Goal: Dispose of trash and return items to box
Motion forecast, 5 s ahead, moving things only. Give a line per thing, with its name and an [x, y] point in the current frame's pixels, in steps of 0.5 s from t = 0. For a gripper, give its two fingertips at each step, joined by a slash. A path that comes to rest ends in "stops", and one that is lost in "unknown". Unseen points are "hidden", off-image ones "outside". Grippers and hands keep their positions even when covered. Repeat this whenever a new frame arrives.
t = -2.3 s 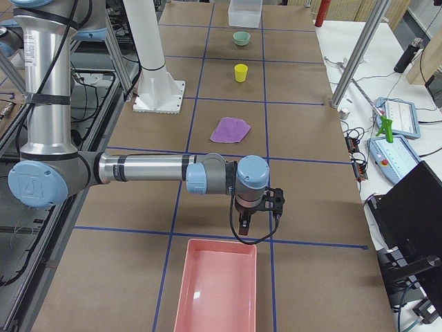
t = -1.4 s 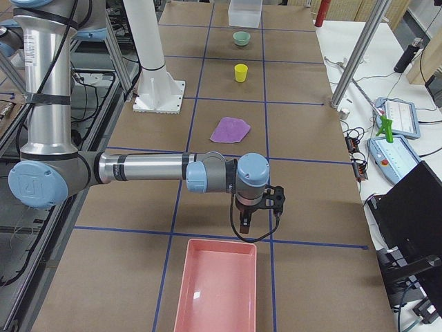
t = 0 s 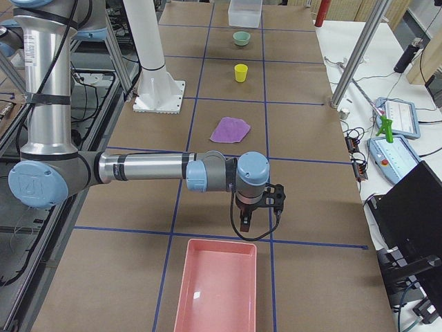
yellow cup: [241, 73] [241, 73] [241, 73] [241, 73] [241, 73] [241, 73] [241, 73] [243, 66] [248, 51] [253, 37] [255, 24]
robot's left gripper: outside outside outside/[257, 5] [252, 25]/[256, 29] [242, 48]/[245, 53] [236, 59]/[238, 65] [236, 63]/[238, 69] [236, 69]/[237, 70] [240, 61]/[240, 61] [251, 37]/[252, 37] [254, 17]/[254, 17]
robot's right gripper: [247, 202]/[245, 227] [247, 202]/[244, 226] [246, 202]/[244, 226] [246, 202]/[244, 226] [246, 201]/[244, 225] [246, 199]/[244, 223] [246, 199]/[244, 223] [246, 199]/[244, 223] [247, 198]/[245, 222] [247, 176]/[247, 199] [248, 141]/[251, 162]

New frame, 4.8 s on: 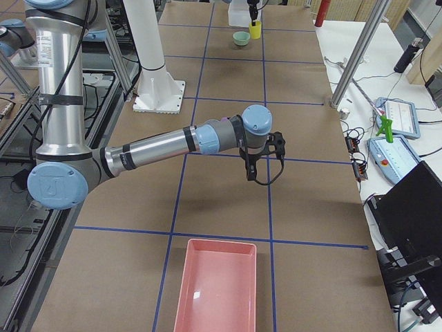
purple cloth: [230, 131] [230, 131] [230, 131] [230, 131] [230, 131] [230, 131] [230, 131] [230, 130] [230, 130] [231, 129] [238, 123]
yellow cup: [256, 30] [255, 18] [254, 6] [252, 3] [250, 6] [248, 9] [247, 12] stops
robot's left gripper: [253, 27]/[253, 27] [256, 6]/[256, 6] outside outside [249, 4]/[249, 4] [244, 7]/[244, 7] [246, 2]/[247, 6] outside outside outside outside
robot's right gripper: [247, 156]/[249, 177] [250, 132]/[253, 150] [250, 115]/[252, 133] [247, 110]/[248, 126] [242, 111]/[243, 126] [238, 113]/[240, 127] [237, 115]/[238, 129] [233, 117]/[235, 131] [229, 121]/[231, 134] [229, 125]/[229, 128] [238, 119]/[238, 119]

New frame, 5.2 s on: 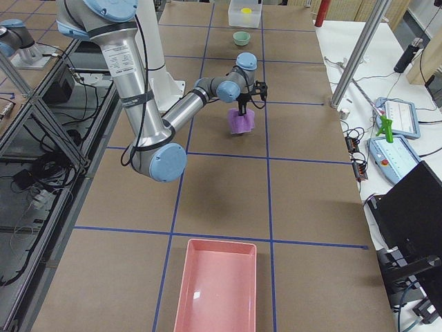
purple cloth: [241, 121] [251, 110] [252, 129] [252, 151] [252, 173] [250, 213] [241, 254] [232, 281] [228, 294] [224, 302] [224, 302]
green bowl: [242, 38] [242, 38] [242, 38] [242, 38] [242, 39] [244, 38] [250, 30] [253, 26] hidden hidden hidden
robot's left gripper: outside/[258, 4] [246, 16]/[247, 21] [243, 24]/[244, 30] [242, 31]/[243, 36] [242, 35]/[243, 37] [242, 35]/[242, 35] [246, 26]/[246, 26] [252, 19]/[252, 19] [257, 2]/[257, 2] outside outside
robot's right gripper: [241, 115]/[241, 116] [251, 102]/[251, 103] [260, 110]/[260, 111] [259, 137]/[259, 138] [255, 165]/[255, 166] [254, 206]/[255, 207] [244, 249]/[245, 250] [233, 277]/[234, 284] [239, 250]/[244, 276] [248, 220]/[254, 247] [253, 193]/[258, 218]

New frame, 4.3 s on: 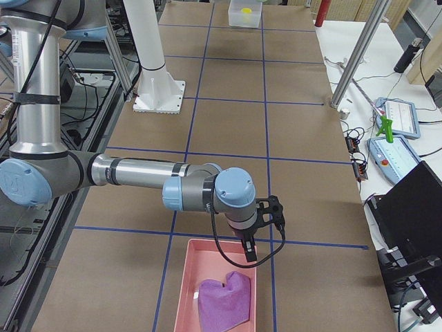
robot's right gripper: [245, 229]/[251, 256] [252, 201]/[258, 226] [254, 182]/[258, 206] [253, 176]/[257, 200] [252, 176]/[256, 199] [252, 176]/[256, 199] [251, 177]/[255, 200] [247, 181]/[250, 205] [239, 194]/[239, 218] [234, 205]/[232, 229] [234, 203]/[231, 227]

